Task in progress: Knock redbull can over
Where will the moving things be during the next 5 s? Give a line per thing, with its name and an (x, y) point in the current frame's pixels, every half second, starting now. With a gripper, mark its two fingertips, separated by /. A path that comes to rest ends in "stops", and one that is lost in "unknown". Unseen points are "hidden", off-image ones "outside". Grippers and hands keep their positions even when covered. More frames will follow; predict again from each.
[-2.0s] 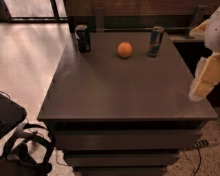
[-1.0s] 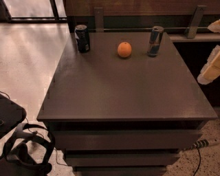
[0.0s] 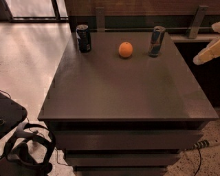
robot gripper with yellow fingers: (195, 62)/(213, 26) (187, 62)/(204, 32) (183, 61)/(203, 32) (182, 59)/(203, 30) (181, 58)/(202, 30) (175, 52)/(195, 29) (169, 47)/(187, 29) (164, 47)/(184, 29) (159, 47)/(181, 29) (154, 49)/(176, 31) (150, 50)/(169, 33)

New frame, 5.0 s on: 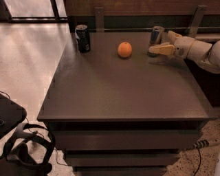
blue and silver Red Bull can: (155, 42) (155, 42) (155, 41) (154, 41) (154, 41) (160, 41) (166, 41) (170, 41) (171, 42) (172, 42) (169, 47)
robot gripper with yellow fingers: (150, 50)/(169, 33) (149, 46)/(162, 35) (150, 43)/(157, 36) (149, 43)/(156, 36) (149, 43)/(156, 36) (154, 43)/(161, 36) (161, 44)/(167, 35) (164, 45)/(170, 36) (165, 46)/(170, 37) (166, 47)/(170, 38) (163, 52)/(166, 43)

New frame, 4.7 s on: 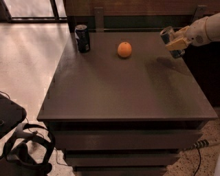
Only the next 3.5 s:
blue and silver Red Bull can: (172, 42) (167, 50) (161, 54) (153, 57) (150, 58) stops
robot gripper with yellow fingers: (167, 47)/(170, 38) (162, 54)/(164, 45) (155, 59)/(157, 51) (147, 62)/(149, 54) (144, 63)/(146, 55) stops

